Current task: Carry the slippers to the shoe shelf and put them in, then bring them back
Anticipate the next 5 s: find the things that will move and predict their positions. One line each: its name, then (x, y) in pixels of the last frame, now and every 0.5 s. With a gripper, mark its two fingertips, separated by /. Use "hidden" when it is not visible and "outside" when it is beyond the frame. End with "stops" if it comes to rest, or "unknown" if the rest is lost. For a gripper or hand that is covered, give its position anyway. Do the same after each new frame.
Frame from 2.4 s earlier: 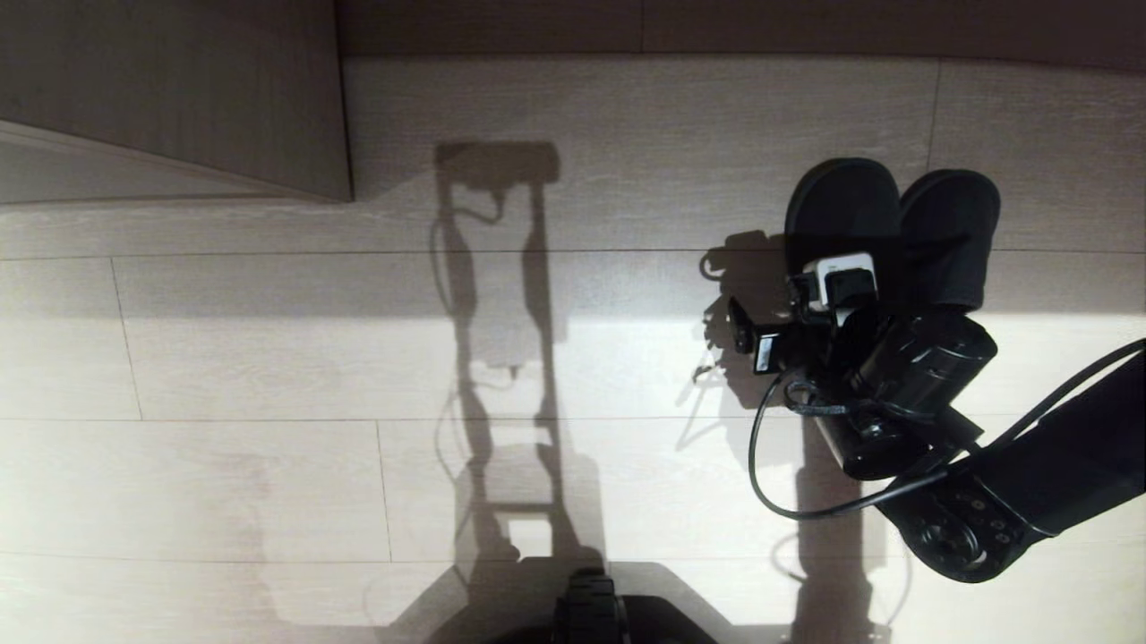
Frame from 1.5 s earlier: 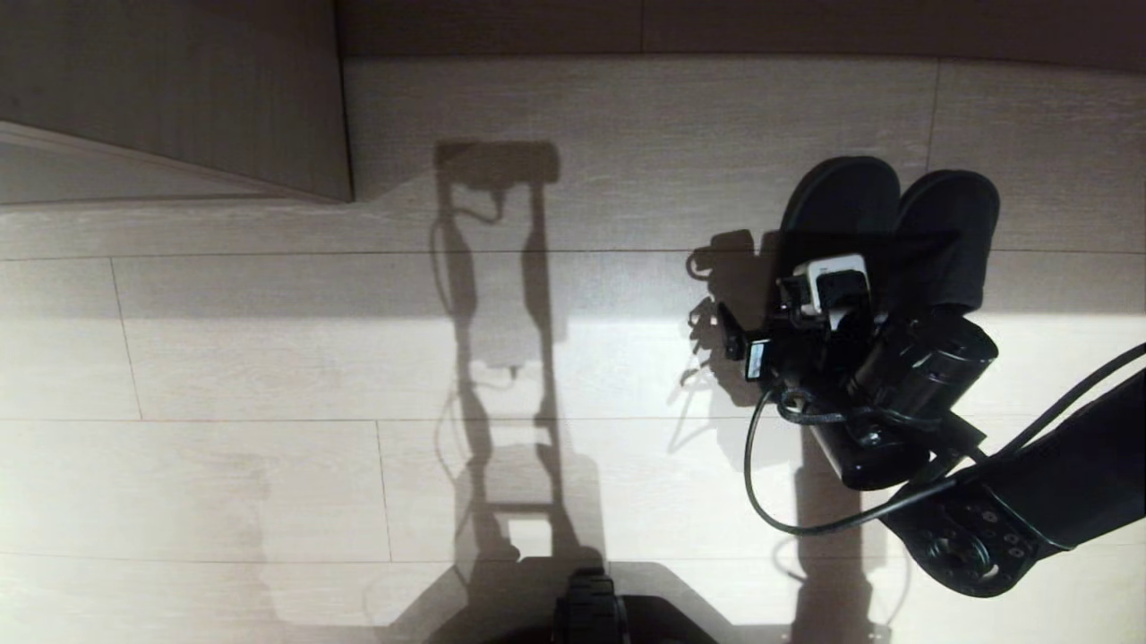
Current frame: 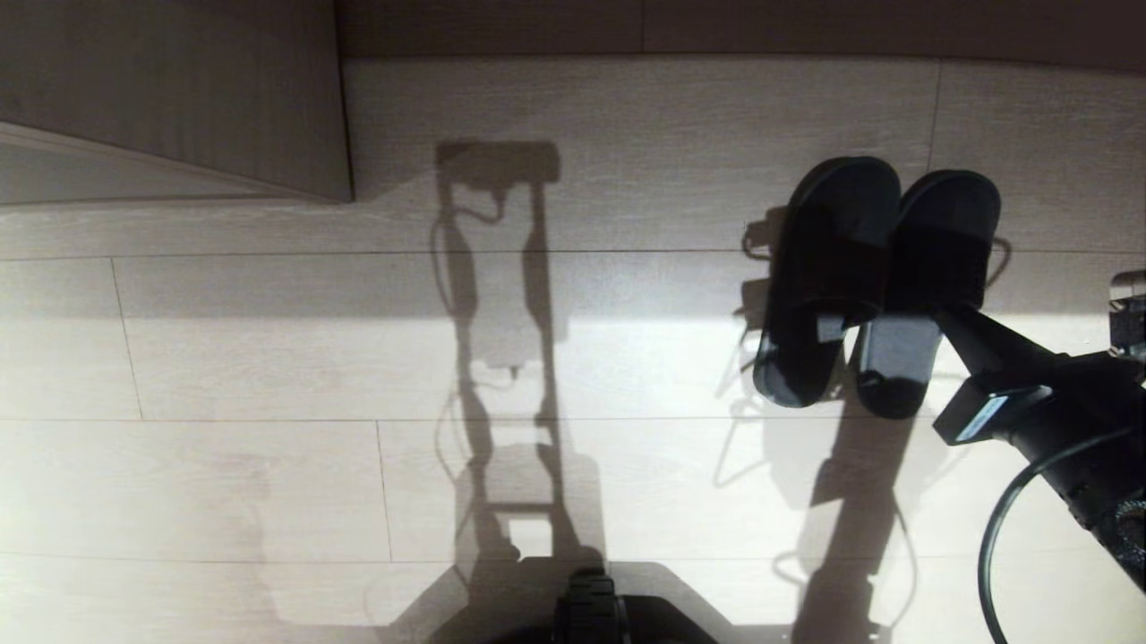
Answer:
dark slipper with grey insole: (825, 281) (825, 281) (825, 281) (825, 281) (819, 286) (795, 308) (771, 332) (751, 358) (736, 382) (725, 407) (715, 431)
robot's right gripper: (946, 303)/(949, 302) outside outside outside outside stops

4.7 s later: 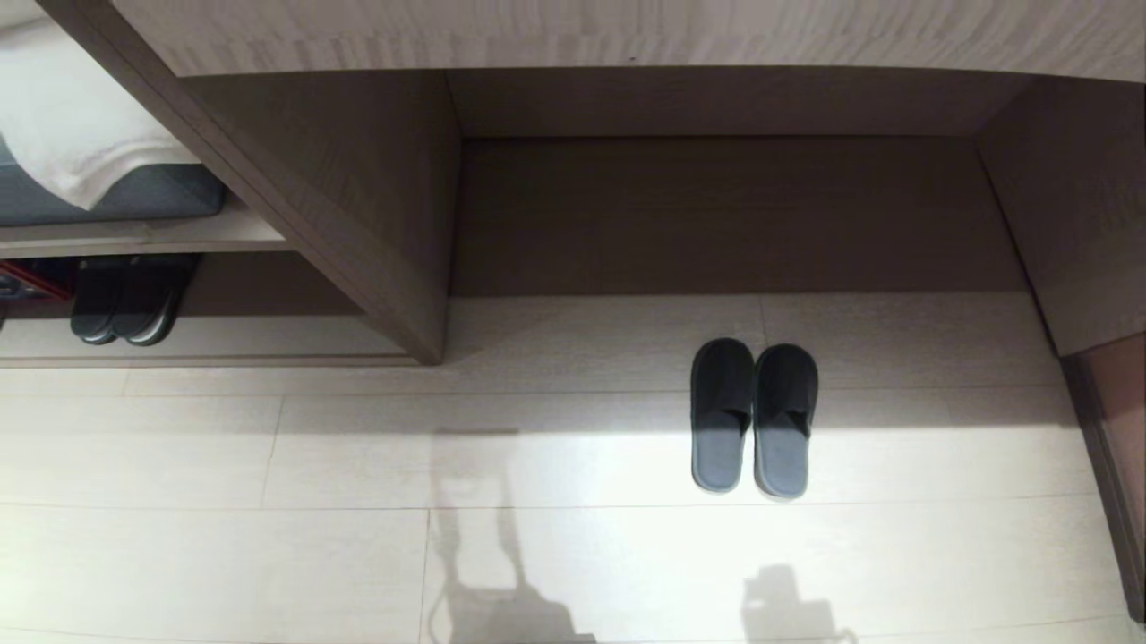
dark slipper with grey insole: (722, 415) (712, 438) (706, 463) (701, 487) (697, 513) (693, 540) (691, 567) (693, 588) (712, 590) (755, 589) (797, 588)

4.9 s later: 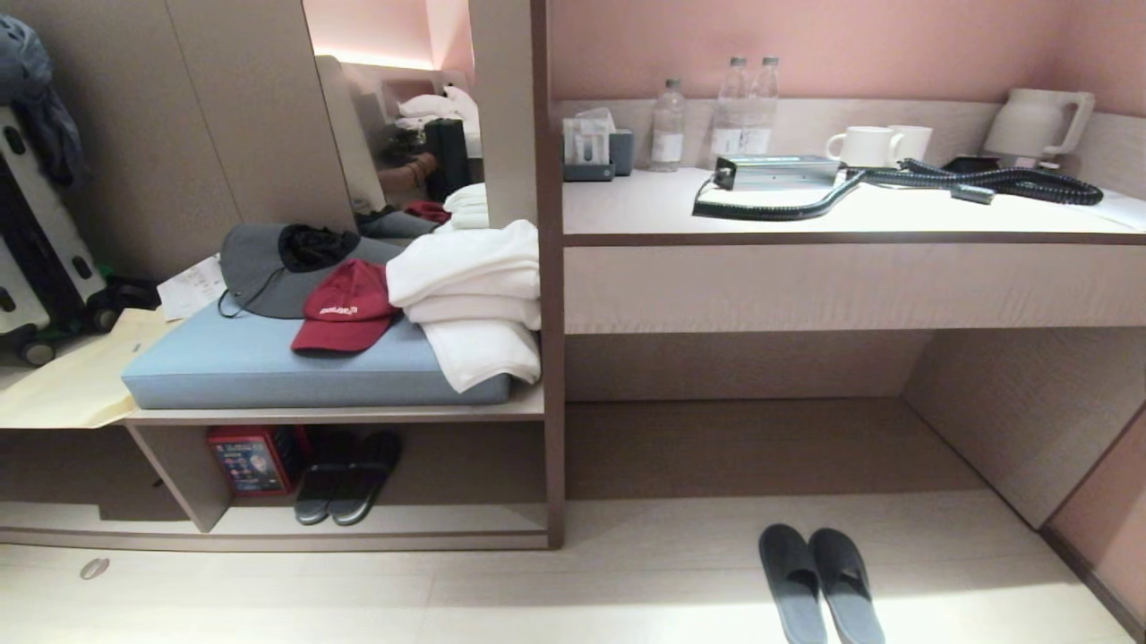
dark slipper with grey insole: (791, 589) (832, 585) (837, 565) (839, 544) (839, 522) (822, 493) (805, 465) (790, 439) (779, 419) (768, 400) (759, 386)

